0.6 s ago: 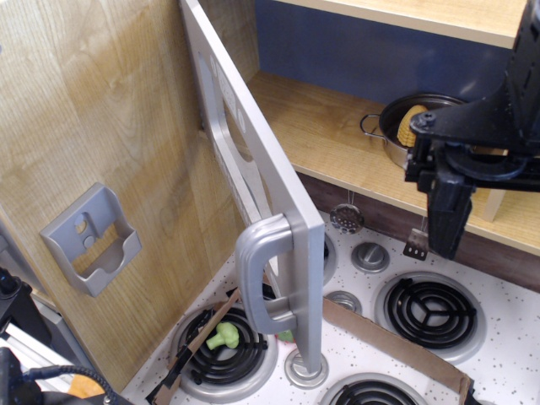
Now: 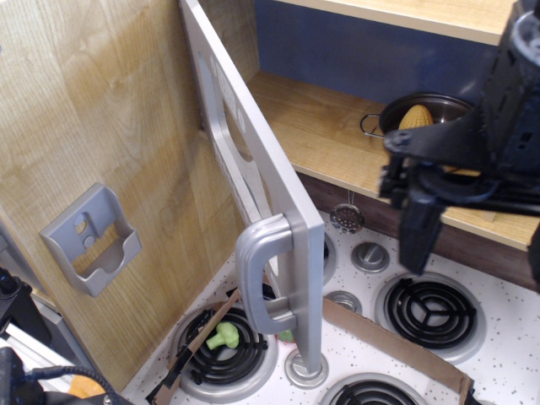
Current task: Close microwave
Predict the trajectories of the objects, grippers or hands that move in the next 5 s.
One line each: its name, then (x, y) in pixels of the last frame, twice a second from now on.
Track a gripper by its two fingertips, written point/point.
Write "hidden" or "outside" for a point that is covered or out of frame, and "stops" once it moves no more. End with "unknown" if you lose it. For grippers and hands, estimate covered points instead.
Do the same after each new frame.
grey microwave door: (253, 177) (253, 177) (253, 177) (277, 163) (302, 150) (326, 136) (348, 121) (350, 112) stops
black robot gripper: (412, 271)/(538, 314) (289, 270)/(403, 316) (167, 270)/(267, 318) (225, 226)/(316, 271) (282, 182)/(366, 224) (340, 138)/(415, 177) (396, 114)/(471, 151) (432, 94)/(500, 131) (441, 92)/(508, 127) stops

